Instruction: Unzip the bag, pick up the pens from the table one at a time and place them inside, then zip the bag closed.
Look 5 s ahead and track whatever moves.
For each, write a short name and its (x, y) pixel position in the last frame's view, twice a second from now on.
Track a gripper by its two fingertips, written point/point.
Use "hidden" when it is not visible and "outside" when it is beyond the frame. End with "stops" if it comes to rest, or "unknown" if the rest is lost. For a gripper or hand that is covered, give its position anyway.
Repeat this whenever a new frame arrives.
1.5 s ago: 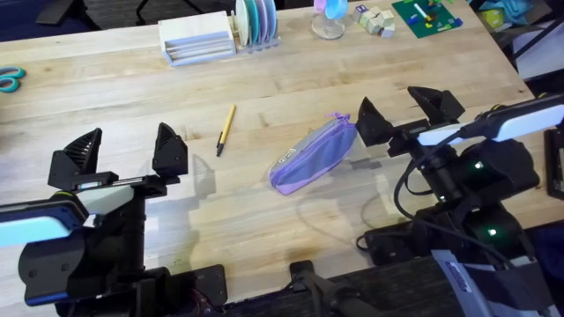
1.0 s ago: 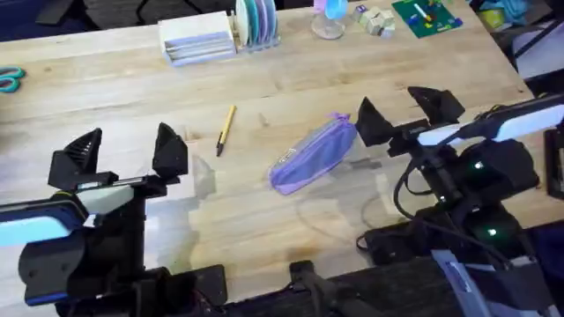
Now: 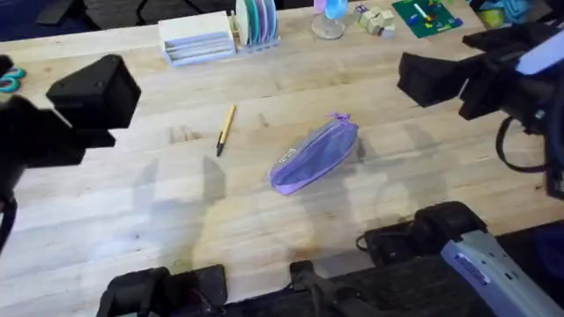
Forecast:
robot's left gripper: (6, 52)/(101, 48) (133, 74)/(199, 93) (219, 103)/(262, 132) (260, 129)/(286, 170) (276, 148)/(297, 183) (283, 160)/(303, 190) (283, 155)/(302, 185) (287, 163)/(294, 174) (290, 167)/(290, 167) stops
robot's right gripper: (409, 50)/(467, 34) (406, 53)/(465, 35) (406, 53)/(465, 34) (405, 55)/(465, 32) (406, 55)/(466, 32) (405, 55)/(465, 32) (405, 55)/(465, 32) (405, 55)/(465, 33) (392, 62)/(445, 42) (351, 77)/(388, 68) (328, 98)/(361, 88)

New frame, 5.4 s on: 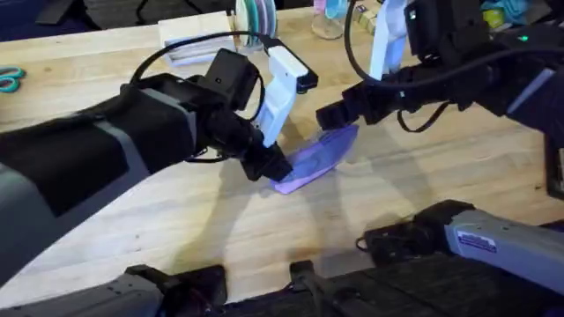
robot's right gripper: (319, 116)/(345, 102) (323, 121)/(342, 110) (335, 120)/(335, 120) (336, 114)/(336, 114) (327, 110)/(358, 88) (323, 122)/(351, 101) (318, 131)/(344, 113) (325, 134)/(339, 123) (335, 131)/(335, 131) (338, 127)/(338, 127) (330, 135)/(330, 135)

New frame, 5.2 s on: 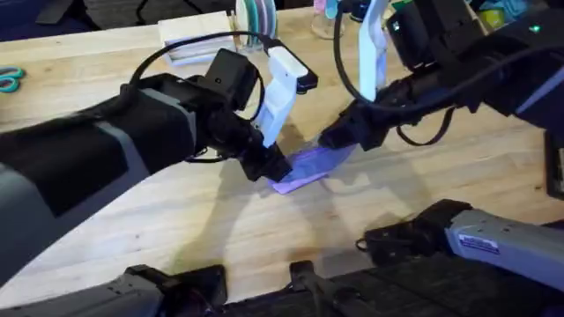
robot's right gripper: (319, 139)/(319, 139) (323, 138)/(325, 136) (346, 137)/(378, 106) (375, 144)/(414, 118) (364, 156)/(402, 138) (348, 148)/(386, 139) (332, 148)/(367, 141) (332, 142)/(356, 138) (343, 140)/(343, 140) (332, 133)/(332, 133) (300, 147)/(300, 147)

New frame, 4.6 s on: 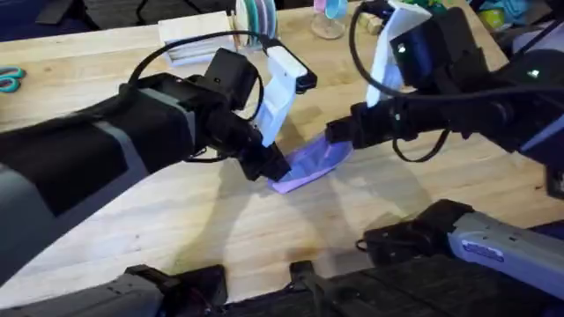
robot's left gripper: (288, 166)/(288, 166) (287, 166)/(287, 166) (285, 167)/(285, 167) (287, 167)/(287, 167) (278, 151)/(298, 182) (263, 123)/(287, 155) (212, 89)/(246, 119) stops
robot's right gripper: (328, 135)/(328, 135) (292, 152)/(292, 152) (282, 160)/(283, 160) (295, 166)/(325, 140) (318, 148)/(349, 121) (315, 138)/(341, 100) (330, 135)/(334, 84) (331, 135)/(327, 82) (343, 156)/(332, 108) (331, 151)/(323, 130) (324, 137)/(324, 137)

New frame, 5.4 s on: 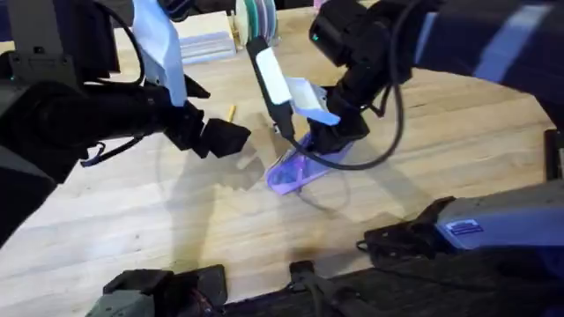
yellow pen with black tip: (227, 130) (227, 130) (227, 130) (227, 130) (227, 130) (227, 130) (223, 130) (218, 129) (218, 129) (222, 92) (263, 102)
robot's left gripper: (211, 93)/(246, 122) (211, 93)/(246, 122) (211, 93)/(245, 122) (193, 93)/(233, 107) (195, 100)/(233, 106) (204, 118)/(239, 124) (203, 119)/(238, 124) (218, 124)/(220, 124) (220, 123)/(220, 123) (225, 87)/(225, 88) (285, 69)/(285, 69)
robot's right gripper: (314, 148)/(314, 148) (319, 169)/(305, 137) (320, 171)/(304, 135) (319, 150)/(311, 101) (319, 146)/(316, 93) (318, 144)/(314, 91) (318, 143)/(314, 91) (317, 143)/(314, 91) (317, 143)/(315, 90) (335, 148)/(342, 89) (367, 167)/(380, 97)

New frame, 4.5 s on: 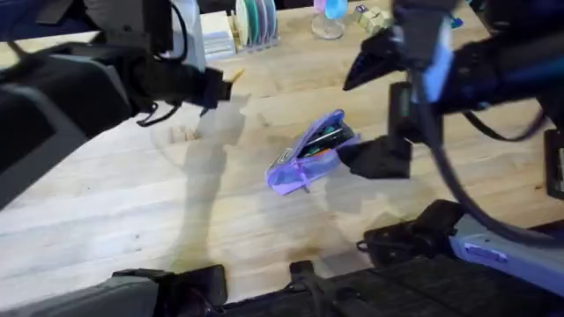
yellow pen with black tip: (222, 92) (263, 102) (305, 112) (336, 122) (329, 136) (322, 150) hidden (316, 149) stops
robot's left gripper: (225, 87)/(225, 88) (285, 69)/(285, 69) (351, 100)/(351, 100) (335, 120)/(336, 120) (330, 145)/(330, 145) (311, 151)/(321, 155) (301, 134)/(342, 152) (255, 102)/(302, 126) (215, 106)/(263, 132) (202, 107)/(240, 142) (218, 121)/(239, 164)
robot's right gripper: (335, 148)/(342, 89) (367, 167)/(380, 97) (379, 173)/(394, 101) (379, 173)/(394, 101) (379, 173)/(394, 101) (379, 173)/(394, 101) (379, 173)/(394, 101) (381, 180)/(395, 109) (357, 163)/(379, 110) (345, 160)/(371, 116) (324, 182)/(345, 147)

